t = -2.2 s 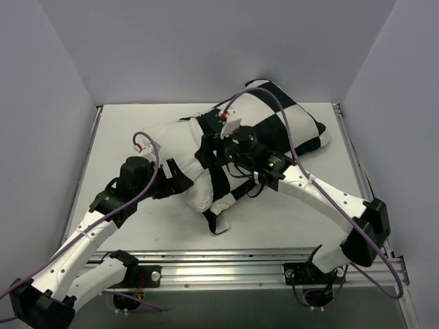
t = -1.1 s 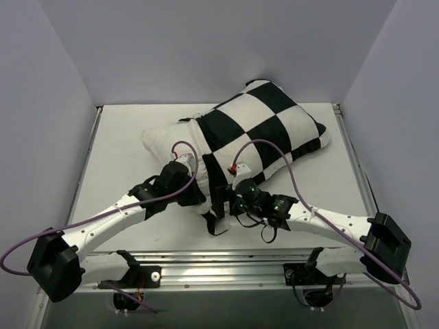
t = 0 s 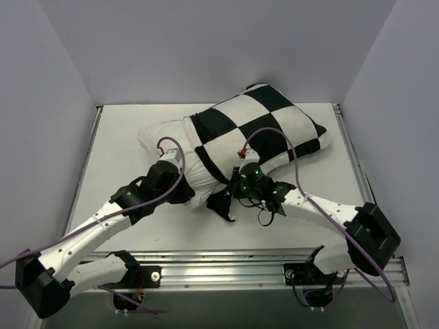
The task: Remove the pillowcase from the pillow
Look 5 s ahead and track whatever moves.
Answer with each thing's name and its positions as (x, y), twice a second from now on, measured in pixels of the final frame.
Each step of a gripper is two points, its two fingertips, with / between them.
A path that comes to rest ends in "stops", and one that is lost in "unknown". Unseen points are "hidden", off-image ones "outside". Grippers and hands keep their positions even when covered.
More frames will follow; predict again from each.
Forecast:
white pillow: (232, 143) (227, 159) (225, 167) (225, 169) (231, 171) (235, 174) (233, 179) (221, 188) (212, 182) (208, 181) (206, 180)
black and white checkered pillowcase: (257, 137) (261, 142) (257, 146) (255, 147) (261, 148) (270, 148) (273, 152) (272, 170) (271, 168) (268, 166) (268, 164)
robot's left gripper: (193, 193)/(193, 193) (165, 208)/(173, 206) (157, 197)/(179, 191) (156, 159)/(178, 149) (172, 170)/(179, 166) (181, 171)/(181, 171) (180, 175)/(180, 175) (164, 183)/(164, 183) (145, 152)/(166, 143) (175, 158)/(200, 162) (193, 190)/(218, 197)
robot's right gripper: (228, 187)/(229, 187) (268, 172)/(270, 173) (273, 155)/(292, 157) (259, 163)/(278, 161) (229, 160)/(250, 153) (194, 152)/(214, 139) (205, 145)/(206, 144) (243, 127)/(245, 127) (235, 108)/(253, 108) (248, 142)/(270, 140) (243, 184)/(265, 182)

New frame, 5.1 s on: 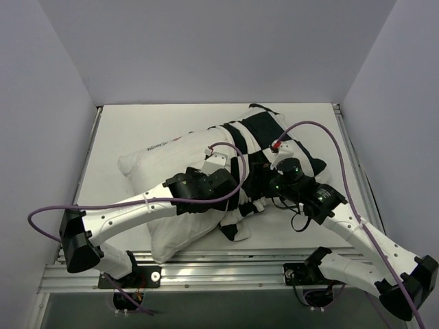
white pillow: (206, 180) (206, 179) (206, 173) (218, 173) (243, 193) (238, 196) (231, 209) (195, 208) (194, 210) (200, 217) (201, 217)
black and white checkered pillowcase: (268, 163) (269, 163) (268, 156) (279, 147) (301, 154) (302, 156) (295, 157) (275, 178) (271, 188) (271, 187) (271, 185)
robot's left gripper: (194, 192)/(218, 199) (210, 195)/(210, 195) (202, 186)/(202, 186) (177, 158)/(177, 158) (154, 174)/(178, 171) (222, 155)/(244, 156) (197, 182)/(217, 179) (169, 161)/(191, 156) (185, 169)/(206, 161) (206, 175)/(206, 175) (201, 174)/(201, 174)
robot's right gripper: (242, 185)/(264, 183) (224, 199)/(245, 196) (236, 185)/(238, 185) (286, 152)/(287, 153) (293, 155)/(313, 162) (291, 154)/(313, 158) (245, 188)/(264, 186) (199, 202)/(220, 192) (223, 160)/(248, 152) (214, 158)/(237, 149) (227, 151)/(229, 151)

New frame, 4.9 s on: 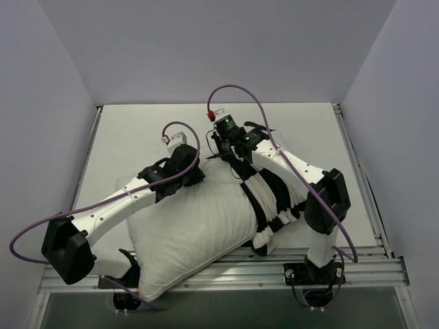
white pillow: (201, 219) (201, 209) (195, 197) (190, 188) (187, 187) (186, 187) (185, 185) (181, 180) (192, 167) (175, 165) (145, 169)
black and white checkered pillowcase: (269, 185) (280, 183) (275, 176) (263, 160) (260, 158) (262, 158) (263, 156) (259, 150) (271, 141) (294, 143) (314, 140)
robot's left gripper: (202, 175)/(202, 175) (187, 165)/(187, 165) (177, 152)/(177, 152) (169, 120)/(193, 121) (207, 182)/(226, 201) (214, 189)/(226, 198) (218, 191)/(218, 191) (206, 184)/(206, 184) (186, 143)/(186, 143) (155, 138)/(155, 138) (130, 148)/(130, 148)
robot's right gripper: (224, 154)/(226, 153) (265, 128)/(267, 129) (261, 111)/(270, 114) (251, 136)/(271, 137) (261, 168)/(283, 168) (257, 181)/(279, 182) (239, 198)/(259, 196) (244, 189)/(246, 189) (286, 136)/(289, 138) (324, 122)/(327, 124) (358, 97)/(361, 100)

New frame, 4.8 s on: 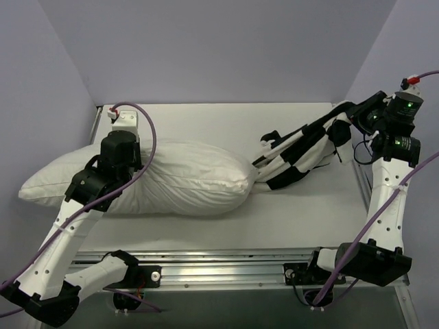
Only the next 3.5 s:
white pillow: (143, 178) (149, 153) (154, 156) (155, 170) stops
black and white checkered pillowcase: (309, 147) (326, 124) (306, 128) (274, 152) (270, 162) stops
robot's left gripper: (132, 151)/(132, 151) (136, 125)/(136, 125) (137, 123)/(141, 123) (89, 152)/(120, 145) (64, 184)/(96, 175) (41, 206)/(74, 192) (35, 220)/(67, 204) (47, 212)/(78, 198)
robot's right gripper: (348, 110)/(350, 113) (357, 61)/(359, 63) (333, 39)/(336, 40) (289, 139)/(306, 146) (332, 148)/(364, 158) (358, 166)/(391, 182) (364, 175)/(398, 191) (361, 175)/(396, 189)

